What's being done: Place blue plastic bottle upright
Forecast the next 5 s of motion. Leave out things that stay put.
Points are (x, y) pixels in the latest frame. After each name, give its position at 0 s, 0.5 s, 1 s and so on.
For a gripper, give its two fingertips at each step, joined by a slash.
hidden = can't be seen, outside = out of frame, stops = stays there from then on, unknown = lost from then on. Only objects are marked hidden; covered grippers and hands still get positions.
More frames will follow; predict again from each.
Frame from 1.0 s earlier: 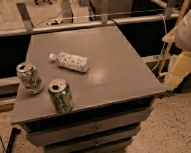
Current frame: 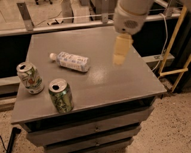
clear plastic bottle with blue label: (71, 62) (71, 62) (71, 62) (71, 62) (71, 62) (71, 61) (71, 52) (73, 39) (77, 37) (77, 45) (82, 43)
robot gripper with yellow fingers: (117, 68)/(117, 38) (80, 65)/(84, 36) (65, 66)/(71, 39) (58, 67)/(65, 44) (59, 69)/(66, 49) (61, 66)/(65, 53) (62, 57)/(66, 45) (64, 44)/(67, 33) (69, 41)/(72, 30) (70, 48)/(72, 38) (74, 45)/(76, 35)

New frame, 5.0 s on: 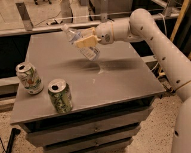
clear plastic bottle with blue label: (82, 43) (84, 39) (89, 33) (100, 26) (118, 22) (120, 30) (121, 39) (123, 42) (125, 46) stops
robot gripper with yellow fingers: (74, 45)/(76, 35) (76, 40)/(78, 31) (82, 33)/(84, 25) (94, 26)/(97, 19) (115, 20)/(118, 14) (117, 29)/(120, 23) (119, 38)/(122, 31) (121, 42)/(124, 35) (123, 47)/(127, 39) (128, 52)/(130, 35) (133, 57)/(133, 32)

